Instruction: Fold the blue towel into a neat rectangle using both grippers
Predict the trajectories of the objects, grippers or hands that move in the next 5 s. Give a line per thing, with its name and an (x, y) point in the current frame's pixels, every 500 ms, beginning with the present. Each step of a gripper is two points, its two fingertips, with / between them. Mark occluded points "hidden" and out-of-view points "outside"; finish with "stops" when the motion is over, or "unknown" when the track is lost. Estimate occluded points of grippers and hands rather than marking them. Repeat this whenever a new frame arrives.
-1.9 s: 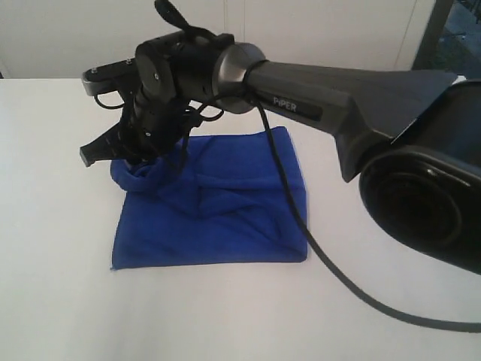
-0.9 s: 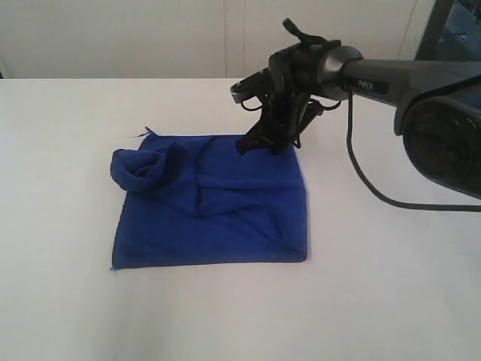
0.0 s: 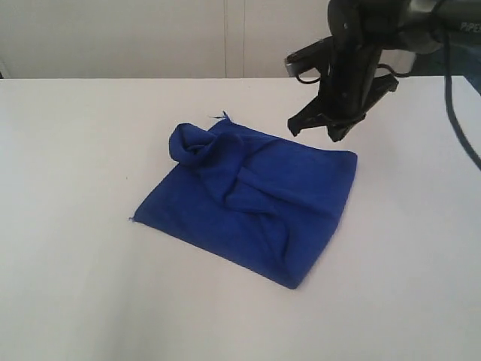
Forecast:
blue towel: (248, 196) (268, 198) (274, 202) (274, 202) (276, 202) (284, 204) (297, 213) (317, 231) (328, 239) stops
robot's right gripper: (334, 138)/(335, 138) (360, 179)/(360, 179) (393, 212)/(393, 212) (368, 145)/(368, 145) (369, 159)/(369, 159) (382, 191)/(382, 191) (408, 230)/(408, 230) (435, 290)/(435, 290) (381, 191)/(382, 191) (244, 168)/(244, 168) (226, 181)/(226, 181)

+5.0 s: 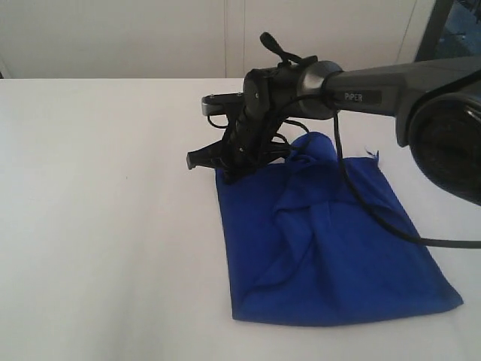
blue towel: (328, 238) (306, 226) (293, 219) stops
robot's right gripper: (226, 181)/(226, 181) (217, 165)/(217, 165) (214, 156)/(214, 156) (211, 123)/(211, 123) (280, 122)/(281, 122) (323, 133)/(323, 133) (307, 156)/(307, 156) (265, 149)/(265, 149) (298, 158)/(314, 155) (299, 168)/(303, 168) (226, 166)/(227, 166)

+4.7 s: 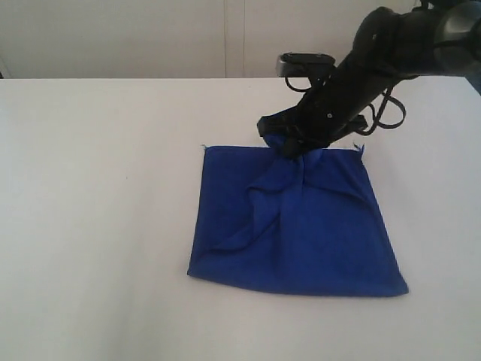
robot's right gripper: (288, 155)/(289, 155) (218, 183)/(227, 182) (278, 119)/(296, 120) (295, 144)/(313, 155) (288, 142)/(302, 151) (292, 133)/(300, 138) (307, 135)/(307, 135) (341, 123)/(341, 123) (356, 189)/(356, 189) (347, 201)/(362, 200) (331, 220)/(349, 216)

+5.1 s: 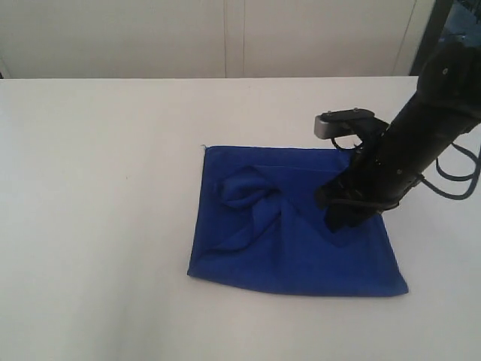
robot's right gripper: (327, 226)/(346, 221) (330, 230)/(349, 223) (328, 236)/(347, 229) (337, 228)/(338, 228) (336, 229)/(342, 227) (338, 228)/(339, 227) (332, 237)/(346, 232) (336, 226)/(337, 226) (347, 200)/(348, 200) (385, 228)/(386, 228) (381, 221)/(382, 221)

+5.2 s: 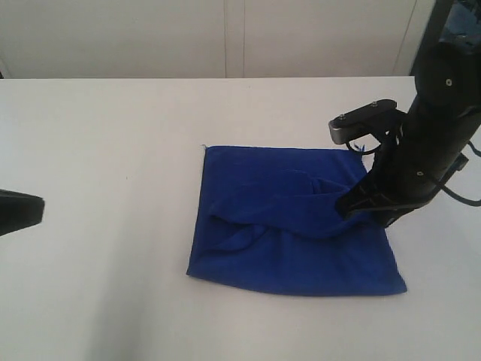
blue towel: (293, 223) (293, 223) (293, 223) (293, 223) (293, 223) (293, 223) (293, 223) (292, 221) (292, 220) (291, 218) (295, 248)
robot's left gripper: (29, 207)/(32, 208) (120, 178)/(122, 179) (100, 189)/(102, 191) (119, 196)/(121, 198) (178, 211)/(182, 219) (193, 197)/(208, 232) (200, 190)/(216, 223) (208, 206)/(214, 219) (210, 191)/(212, 193) (156, 165)/(158, 168) (133, 243)/(135, 248)
robot's right gripper: (381, 221)/(382, 221) (380, 221)/(381, 220) (378, 221)/(378, 221) (376, 222)/(377, 221) (376, 222)/(377, 222) (376, 222)/(377, 222) (375, 222)/(376, 222) (375, 222)/(376, 222) (370, 205)/(371, 205) (416, 166)/(417, 165) outside

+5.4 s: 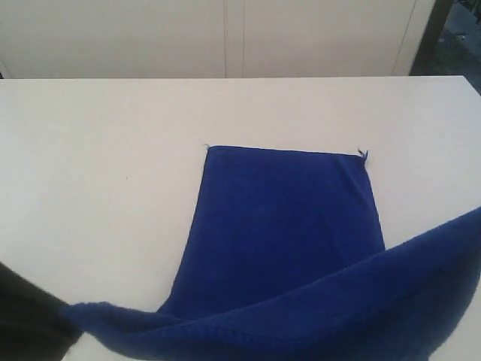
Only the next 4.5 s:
blue towel: (298, 272) (297, 272) (301, 267) (284, 263) (284, 260) (285, 257) (285, 253) (288, 245) (286, 247) (286, 238)
robot's left gripper: (71, 325)/(69, 334) (68, 317)/(67, 326) (132, 213)/(134, 216) (171, 185)/(174, 187) (198, 146)/(202, 147) (209, 160)/(211, 161) (207, 141)/(210, 142) (222, 125)/(224, 126) (218, 141)/(221, 142) (220, 127)/(222, 128)
robot's right gripper: outside outside outside (415, 196)/(416, 196) (398, 177)/(399, 177) (371, 180)/(372, 180) (378, 161)/(379, 160) (377, 156)/(378, 155) (366, 165)/(366, 165) (366, 151)/(367, 151)

